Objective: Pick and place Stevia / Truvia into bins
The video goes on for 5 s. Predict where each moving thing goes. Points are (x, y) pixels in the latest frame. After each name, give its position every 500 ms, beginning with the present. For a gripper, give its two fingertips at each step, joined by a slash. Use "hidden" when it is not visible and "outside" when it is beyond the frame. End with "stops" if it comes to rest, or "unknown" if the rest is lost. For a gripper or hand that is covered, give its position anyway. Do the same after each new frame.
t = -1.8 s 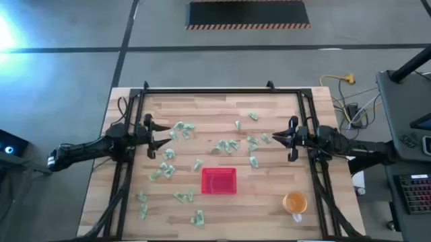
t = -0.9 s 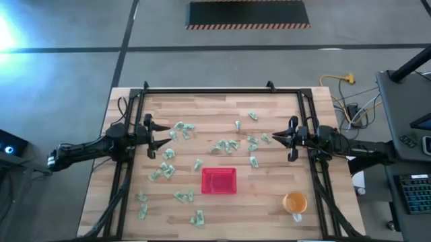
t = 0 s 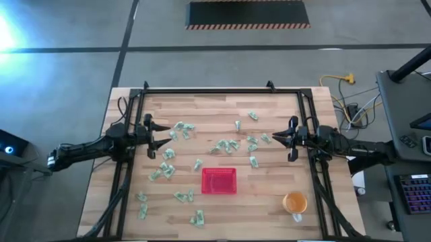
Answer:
robot's left gripper: (172, 130)/(173, 140) (172, 130)/(173, 140) (172, 130)/(173, 140) (171, 128)/(172, 136) (169, 125)/(169, 133) (174, 123)/(176, 132) (178, 118)/(181, 127) (179, 125)/(180, 133) (174, 131)/(174, 139) stops
robot's right gripper: (272, 137)/(272, 135) (272, 137)/(272, 135) (276, 132)/(276, 130) (274, 134)/(274, 132) (274, 130)/(274, 128) (275, 128)/(275, 126) (273, 129)/(273, 127) stops

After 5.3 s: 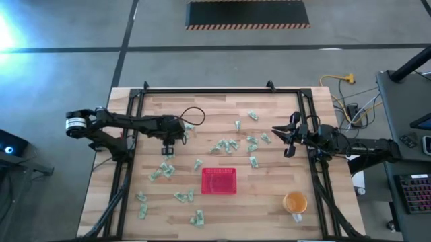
green sweetener packet: hidden hidden hidden (217, 175) (222, 185) stops
robot's left gripper: (173, 136)/(173, 138) (185, 140)/(186, 140) (210, 164)/(210, 164) (217, 172)/(216, 173) (215, 169)/(213, 175) (208, 163)/(206, 170) (202, 161)/(201, 168) (194, 149)/(194, 156) (193, 155)/(193, 162) (195, 159)/(194, 165) (198, 162)/(197, 168)
robot's right gripper: (272, 130)/(272, 128) (272, 130)/(272, 128) (272, 130)/(272, 128) (272, 130)/(272, 128) (266, 138)/(266, 134) (267, 135)/(268, 133) (267, 140)/(269, 135) stops

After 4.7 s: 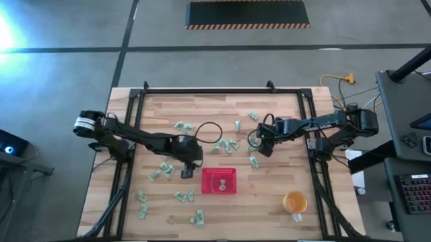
green sweetener packet: hidden hidden hidden hidden (239, 164) (230, 177) (228, 179) (227, 181) stops
robot's left gripper: (201, 159)/(201, 165) (197, 161)/(196, 167) (196, 161)/(196, 167) (196, 161)/(196, 167) (196, 161)/(196, 167) (196, 161)/(196, 167) (196, 158)/(196, 164) (193, 159)/(193, 165) (193, 164)/(193, 169) (194, 163)/(194, 163) (199, 159)/(199, 159)
robot's right gripper: (265, 141)/(268, 137) (265, 141)/(267, 137) (265, 139)/(266, 139) (257, 145)/(257, 145) (239, 168)/(239, 168) (231, 177)/(231, 177) (231, 180)/(229, 176) (232, 179)/(230, 175) (232, 179)/(230, 175) (239, 163)/(239, 160) (253, 156)/(253, 154)

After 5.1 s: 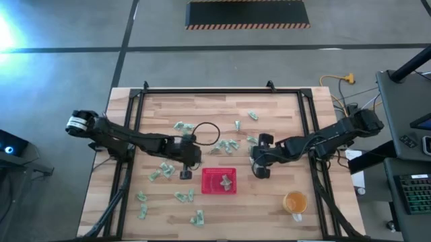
green sweetener packet: (254, 162) hidden hidden hidden hidden hidden (232, 169) (228, 177) (223, 185) stops
robot's left gripper: (202, 161)/(202, 161) (209, 176)/(209, 176) (211, 173)/(209, 178) (208, 169)/(205, 178) (206, 167)/(203, 176) (189, 150)/(190, 159) (184, 144)/(185, 152) (173, 144)/(174, 152) (167, 146)/(169, 154) (170, 148)/(172, 156) (170, 153)/(170, 155)
robot's right gripper: (254, 158)/(254, 156) (254, 162)/(254, 160) (254, 163)/(254, 159) (254, 164)/(255, 158) (255, 165)/(255, 164) (247, 164)/(247, 164) (234, 171)/(234, 171) (228, 179)/(228, 179) (226, 186)/(225, 184) stops

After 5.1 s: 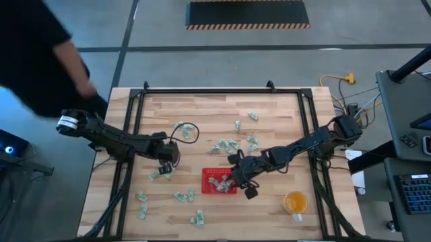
green sweetener packet: hidden hidden (203, 171) (213, 179) (211, 184) stops
green sweetener packet: (253, 147) hidden (253, 147) (253, 147) (253, 147) hidden hidden hidden hidden (229, 175) (221, 186)
robot's left gripper: (170, 154)/(170, 154) (181, 153)/(182, 154) (203, 171)/(203, 171) (212, 178)/(212, 179) (210, 171)/(207, 177) (191, 153)/(191, 159) (190, 154)/(190, 160) (190, 154)/(190, 160) (189, 154)/(188, 160) (183, 154)/(183, 160) (178, 154)/(179, 160)
robot's right gripper: (228, 187)/(226, 182) (233, 178)/(232, 174) (251, 153)/(251, 150) (254, 152)/(254, 149) (252, 155)/(252, 151) (248, 151)/(248, 146) (250, 151)/(251, 147) (249, 153)/(249, 153) (240, 158)/(240, 158) (230, 176)/(230, 176) (226, 185)/(224, 183)

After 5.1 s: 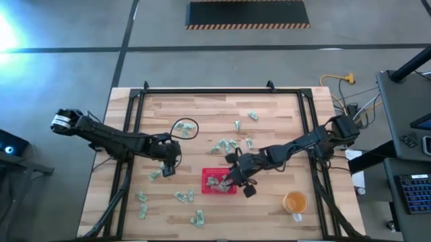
green sweetener packet: hidden hidden hidden hidden hidden (207, 170) (212, 175) stops
robot's left gripper: (176, 154)/(177, 160) (170, 150)/(172, 155) (169, 154)/(170, 159) (172, 156)/(172, 156) (189, 159)/(189, 159) (206, 173)/(206, 173) (209, 173)/(208, 176) (202, 166)/(200, 174) (198, 162)/(197, 170) (198, 162)/(197, 170) (191, 155)/(191, 163)
robot's right gripper: (226, 186)/(224, 182) (229, 184)/(226, 179) (230, 181)/(228, 177) (239, 166)/(238, 163) (246, 152)/(246, 149) (252, 146)/(253, 144) (249, 149)/(249, 146) (250, 144)/(253, 138) (250, 144)/(253, 140) (250, 142)/(251, 142) (244, 146)/(244, 146)

